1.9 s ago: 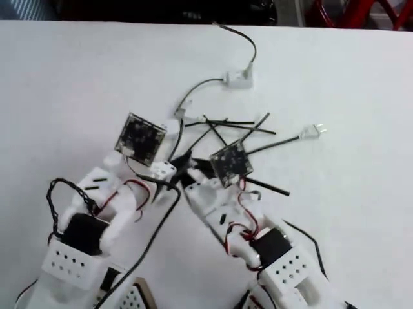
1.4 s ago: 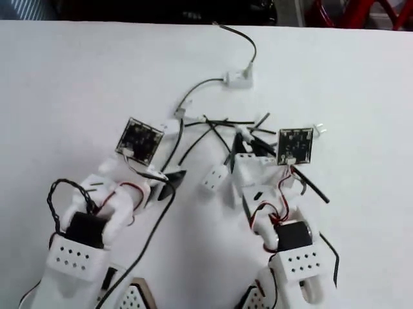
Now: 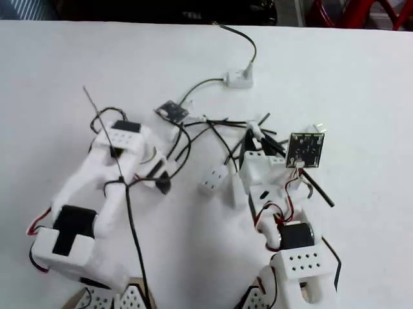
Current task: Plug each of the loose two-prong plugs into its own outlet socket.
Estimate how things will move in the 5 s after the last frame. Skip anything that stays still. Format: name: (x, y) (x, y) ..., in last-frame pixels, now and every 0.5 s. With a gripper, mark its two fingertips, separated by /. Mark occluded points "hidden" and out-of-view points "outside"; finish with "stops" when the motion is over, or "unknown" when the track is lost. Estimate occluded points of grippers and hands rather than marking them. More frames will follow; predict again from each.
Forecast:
white outlet socket with black cord: (165, 177) (165, 177) (163, 176) (160, 171) (168, 169) (168, 202) (160, 197) stops
white two-prong plug with black cord: (254, 129) (254, 129) (254, 129) (254, 129) (254, 129) (254, 129) (251, 131) (226, 148) (178, 185) hidden hidden
left gripper: (167, 192)/(157, 174) (176, 195)/(163, 171) (168, 191)/(158, 171) (164, 182)/(159, 169) (174, 181)/(165, 168) (176, 211)/(165, 194) (162, 196)/(148, 182) (139, 191)/(121, 179) (96, 197)/(76, 193) (91, 204)/(71, 204) (92, 206)/(72, 207)
right gripper: (249, 129)/(258, 132) (249, 129)/(258, 132) (249, 129)/(258, 132) (249, 129)/(258, 132) (249, 129)/(258, 132) (249, 129)/(258, 132) (245, 130)/(255, 133) (220, 148)/(230, 149) (171, 187)/(181, 183) (152, 199)/(161, 192) (150, 201)/(159, 193)

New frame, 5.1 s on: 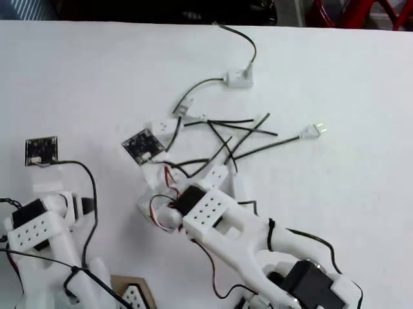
white outlet socket with black cord: (158, 196) (159, 196) (167, 189) (172, 189) (186, 151) (200, 113) (217, 98) (236, 97) (252, 97) stops
white two-prong plug with black cord: hidden hidden hidden hidden hidden (202, 94) (212, 94) (230, 93) (244, 93) hidden hidden
right gripper: (150, 201)/(159, 193) (150, 200)/(160, 192) (157, 194)/(167, 186) (164, 195)/(172, 187) (177, 155)/(187, 149) (190, 114)/(201, 110) (207, 97)/(219, 94) (226, 96)/(239, 94) (234, 98)/(247, 96) (200, 107)/(217, 105) (191, 109)/(208, 113)

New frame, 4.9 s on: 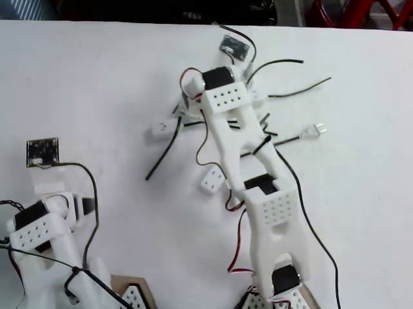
white two-prong plug with black cord: (194, 117) (194, 117) (195, 116) (201, 114) (218, 112) (251, 120) (277, 145) (264, 160) (267, 166) stops
right gripper: (190, 108)/(207, 111) (197, 111)/(210, 119) (200, 112)/(210, 121) (207, 112)/(214, 120) (222, 110)/(230, 116) (251, 118)/(261, 121) (275, 140)/(286, 141) (258, 154)/(273, 151) (263, 164)/(276, 159) (263, 168)/(275, 161) (260, 170)/(270, 162)

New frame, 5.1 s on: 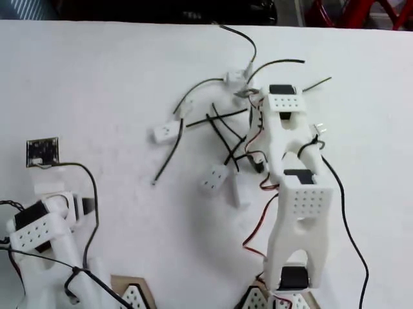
white two-prong plug with black cord: (264, 167) (265, 167) (266, 167) (266, 167) (264, 167) (261, 168) (255, 168) (250, 169) (210, 170) (180, 176) (179, 179)
left gripper: (92, 206)/(73, 207) (92, 206)/(73, 207) (92, 206)/(73, 207) (92, 206)/(73, 207) (92, 206)/(73, 207) (93, 205)/(73, 206) (93, 205)/(74, 206) (93, 204)/(74, 205) (114, 180)/(95, 179) (146, 168)/(132, 166) (173, 171)/(169, 175)
right gripper: (259, 171)/(268, 162) (260, 171)/(269, 163) (260, 171)/(270, 163) (260, 171)/(269, 164) (259, 171)/(268, 164) (256, 170)/(265, 164) (250, 169)/(260, 164) (245, 168)/(255, 164) (204, 175)/(215, 170) (174, 180)/(185, 175) (173, 178)/(184, 174)

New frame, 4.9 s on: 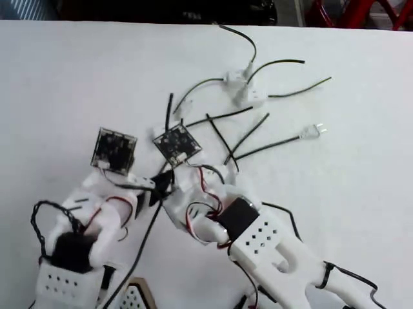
white two-prong plug with black cord: (173, 183) (204, 163) (245, 140) (257, 135) (261, 135) (264, 134) (225, 152) (205, 166) (196, 166) (194, 166) (194, 171)
white outlet socket with black cord: (214, 179) (214, 179) (214, 179) (211, 176) (208, 172) (205, 168) (202, 171) (202, 172) (200, 172) stops
left gripper: (173, 170)/(168, 174) (174, 177)/(169, 181) (197, 191)/(181, 179) (202, 192)/(187, 174) (200, 189)/(191, 170) (198, 185)/(194, 165) (165, 180)/(148, 168) (133, 195)/(114, 189) (127, 200)/(108, 194) stops
right gripper: (167, 182)/(178, 178) (198, 162)/(209, 158) (241, 136)/(252, 137) (252, 130)/(263, 133) (256, 130)/(267, 132) (259, 129)/(270, 131) (219, 150)/(230, 149) (199, 169)/(210, 165) (190, 168)/(201, 164) (188, 169)/(200, 165) (188, 174)/(199, 170)

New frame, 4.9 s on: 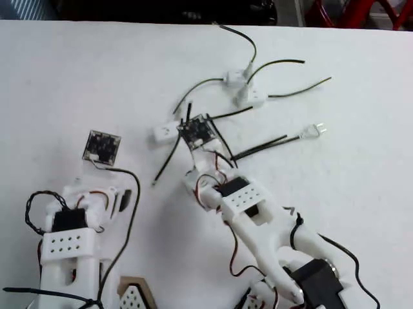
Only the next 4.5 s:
white two-prong plug with black cord: (195, 173) (190, 162) (194, 111) (227, 79) (254, 94) (261, 108) (275, 115) (282, 122) (283, 127) (283, 129)
white outlet socket with black cord: (200, 176) (196, 165) hidden hidden (260, 104) (265, 114) (272, 120) (276, 125) (278, 129) (279, 131)
right gripper: (189, 176)/(200, 172) (184, 165)/(195, 160) (185, 110)/(199, 105) (218, 75)/(234, 73) (248, 94)/(260, 91) (256, 108)/(268, 106) (273, 111)/(283, 116) (283, 121)/(288, 129) (286, 126)/(289, 136) (286, 129)/(289, 139)

